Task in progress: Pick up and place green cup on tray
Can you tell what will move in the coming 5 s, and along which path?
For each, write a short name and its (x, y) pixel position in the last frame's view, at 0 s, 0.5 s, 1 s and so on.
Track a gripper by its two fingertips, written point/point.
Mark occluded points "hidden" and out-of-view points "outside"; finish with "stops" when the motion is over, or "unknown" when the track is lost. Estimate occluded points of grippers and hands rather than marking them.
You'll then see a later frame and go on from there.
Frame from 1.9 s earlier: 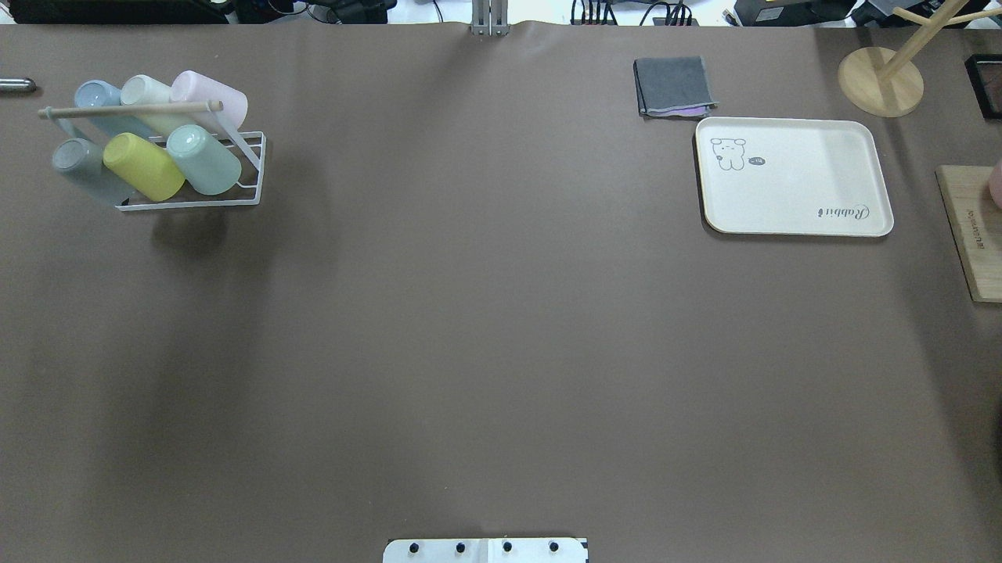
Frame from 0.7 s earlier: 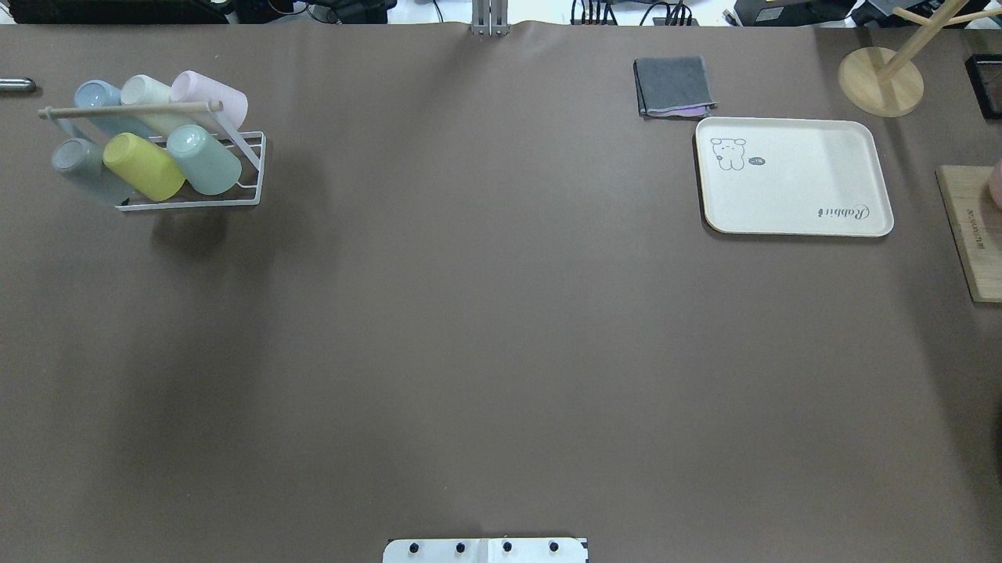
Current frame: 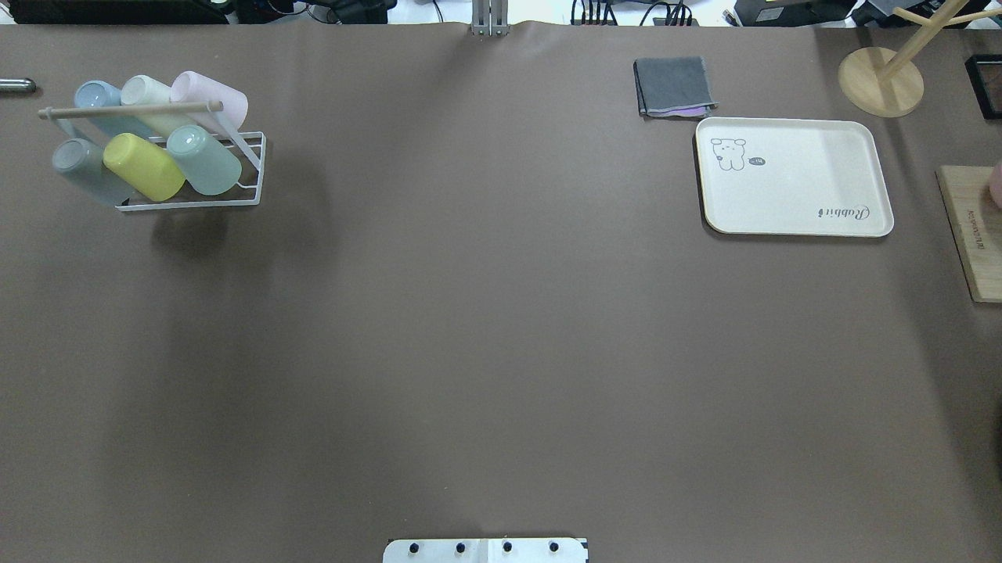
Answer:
robot's left gripper: outside outside/(29, 126) (67, 191)/(137, 174) (167, 262)/(237, 255) (214, 301)/(287, 315) (205, 250)/(264, 301) (202, 202)/(222, 269) (223, 184)/(198, 245) (249, 210)/(203, 255) (263, 228)/(211, 266) (270, 223)/(216, 250)
robot's right gripper: outside outside outside (995, 201)/outside (913, 178)/(967, 174) (886, 191)/(939, 189) (873, 188)/(925, 185) (871, 187)/(918, 184) (872, 191)/(914, 188) (871, 193)/(907, 191) (870, 190)/(898, 188)

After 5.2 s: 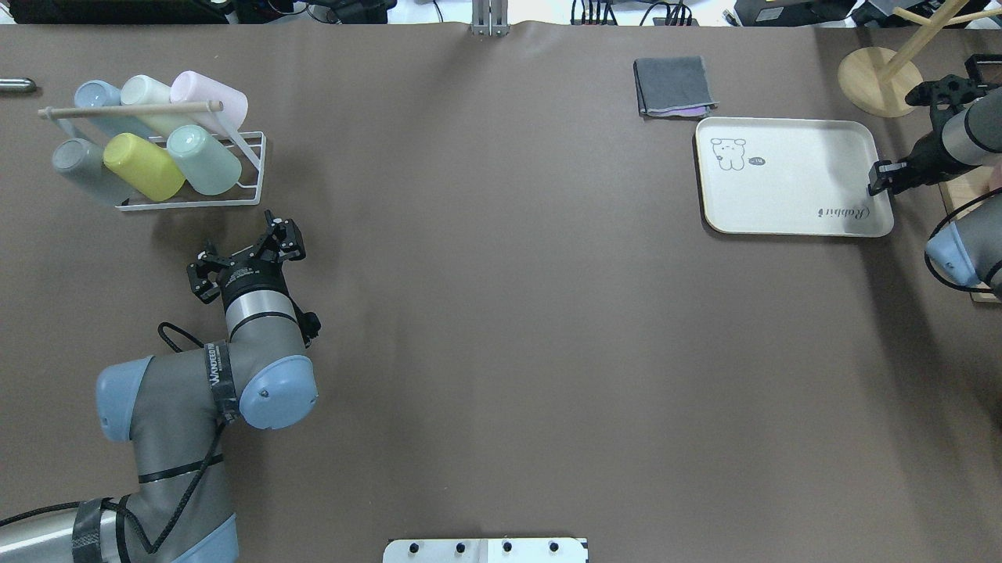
white rabbit tray: (794, 177) (793, 180) (792, 182) (787, 173) (781, 158) (744, 144) (703, 129) (604, 153) (516, 187) (480, 237) (480, 259)
robot's left gripper: (266, 215)/(211, 240) (250, 200)/(193, 225) (240, 187)/(184, 209) (242, 177)/(186, 196) (237, 169)/(180, 189) (223, 158)/(166, 180) (226, 152)/(171, 174) (246, 140)/(189, 159) (243, 136)/(186, 155) (239, 141)/(184, 160) (237, 145)/(183, 163)
robot's right gripper: (872, 190)/(895, 188) (875, 189)/(888, 188) (879, 187)/(884, 187) (878, 172)/(881, 172) (878, 152)/(880, 152) (858, 128)/(860, 128) (803, 125)/(806, 125) (699, 142)/(702, 143) (612, 207)/(615, 208) (579, 252)/(582, 253) (576, 273)/(579, 274)

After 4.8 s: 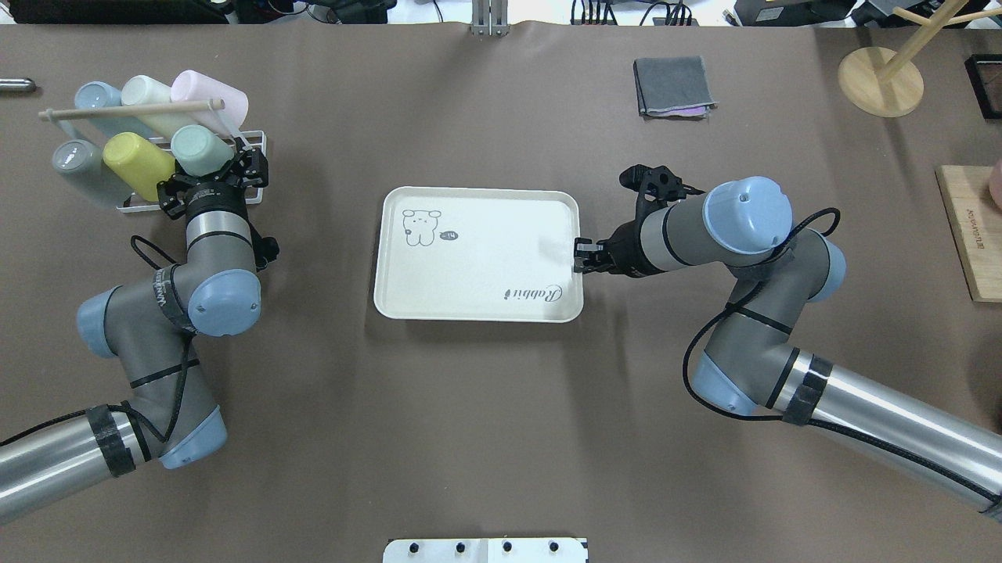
white rabbit tray: (478, 255) (485, 266) (488, 276) stops
robot's right gripper: (577, 266)/(580, 267) (581, 278)/(583, 279) (589, 290)/(591, 291) (584, 288)/(597, 290) (589, 251)/(636, 262) (652, 227)/(706, 232) (822, 219)/(877, 198) outside outside outside outside

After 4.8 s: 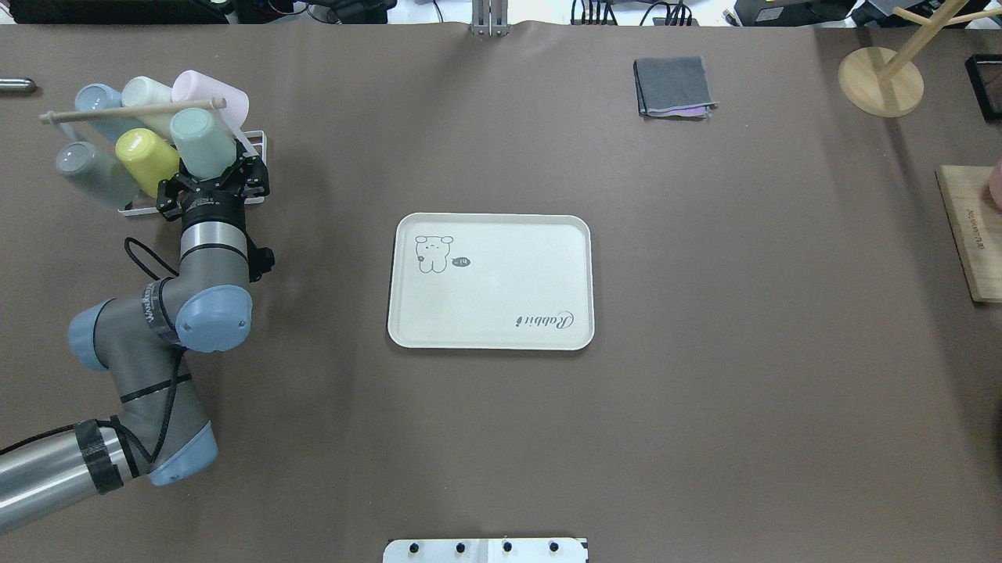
green cup: (202, 144) (200, 140) (198, 136) (194, 132) (193, 129) (197, 117) (226, 144) (261, 183) (297, 222) (357, 252) (417, 281)
robot's left gripper: (239, 148)/(188, 160) (239, 144)/(187, 156) (237, 141)/(185, 153) (234, 138)/(180, 149) (233, 135)/(179, 145) (238, 125)/(185, 137) (260, 108)/(213, 127) (278, 116)/(257, 151) (325, 187)/(340, 229) (392, 244)/(421, 284) (425, 258)/(461, 294)

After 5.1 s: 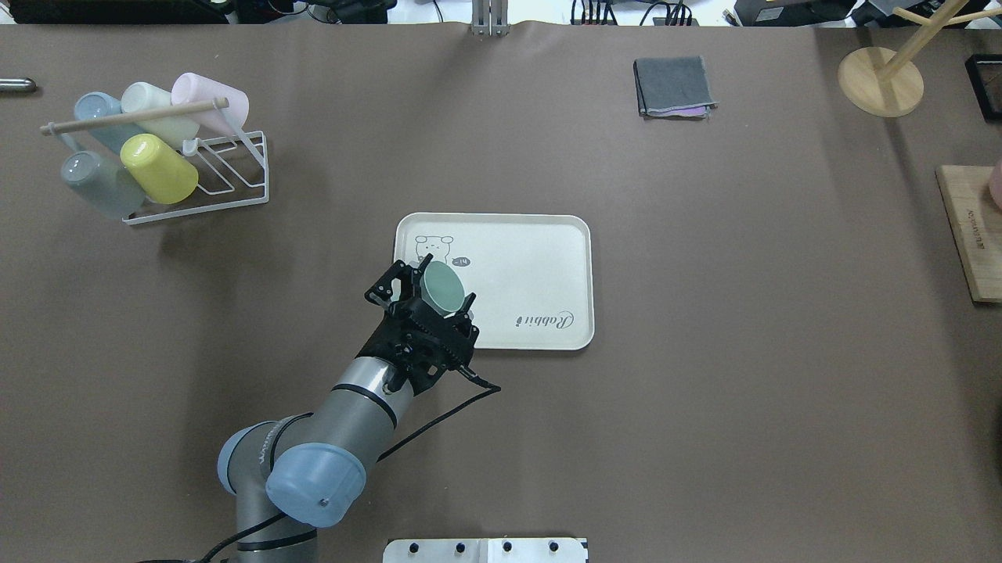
green cup: (431, 288) (458, 281) (467, 268) (489, 248) stops
robot's left gripper: (431, 259)/(468, 293) (451, 255)/(491, 285) (454, 236)/(497, 260) (479, 216)/(521, 235) (480, 220)/(523, 240) (481, 221)/(524, 241) (479, 221)/(524, 242) (478, 224)/(524, 245) (478, 226)/(525, 248) (479, 226)/(526, 249) (469, 229)/(517, 251)

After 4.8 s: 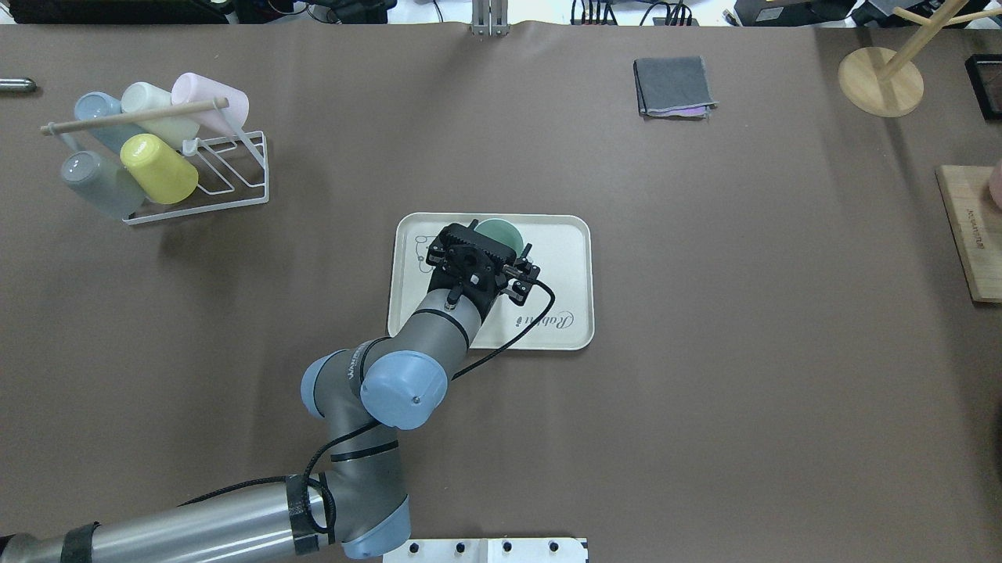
robot's left gripper: (476, 226)/(524, 249) (461, 234)/(510, 256) (458, 233)/(511, 256) (437, 219)/(491, 243) (341, 152)/(398, 178) (180, 61)/(238, 78) outside/(14, 48) outside outside outside outside

